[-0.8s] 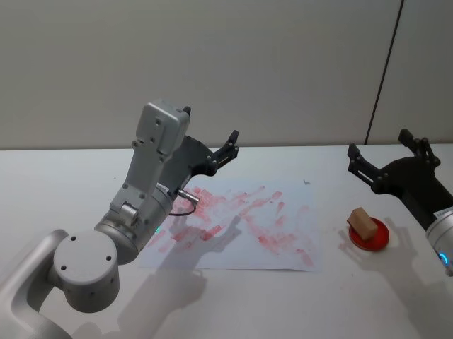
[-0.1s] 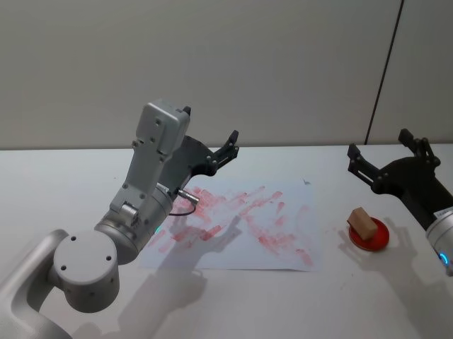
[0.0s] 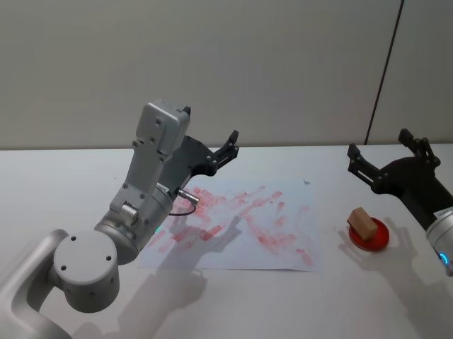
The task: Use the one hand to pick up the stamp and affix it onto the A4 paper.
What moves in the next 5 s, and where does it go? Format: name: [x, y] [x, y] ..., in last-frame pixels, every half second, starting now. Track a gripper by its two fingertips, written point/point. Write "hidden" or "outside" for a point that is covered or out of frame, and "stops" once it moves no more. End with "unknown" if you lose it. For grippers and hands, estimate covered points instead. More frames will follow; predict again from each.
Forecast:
wooden stamp: [362, 224] [362, 224] [362, 224] [362, 224] [362, 224] [362, 224] [362, 223] [361, 220] [336, 197] [303, 199] [283, 223]
robot's right gripper: [351, 151]/[399, 137] [353, 152]/[400, 137] [388, 175]/[437, 161] [395, 215]/[440, 200] [376, 228]/[417, 212] [351, 228]/[386, 211] [348, 223]/[368, 213] [353, 219]/[361, 215] [335, 191]/[344, 186] [290, 193]/[298, 187] [274, 231]/[281, 225]

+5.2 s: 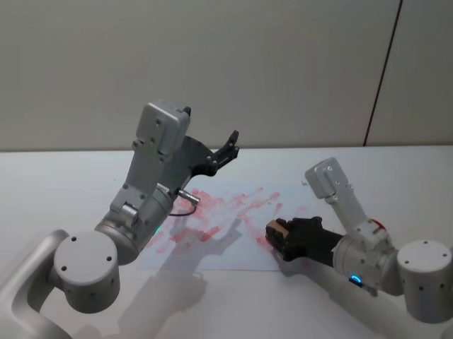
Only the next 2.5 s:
wooden stamp: [279, 234] [300, 215] [322, 197] [342, 192] [361, 208] [377, 221]
robot's right gripper: [270, 235]/[277, 230] [265, 232]/[272, 226] [290, 182]/[298, 177] [347, 193]/[356, 189] [366, 210]/[375, 206] [367, 220]/[376, 215]

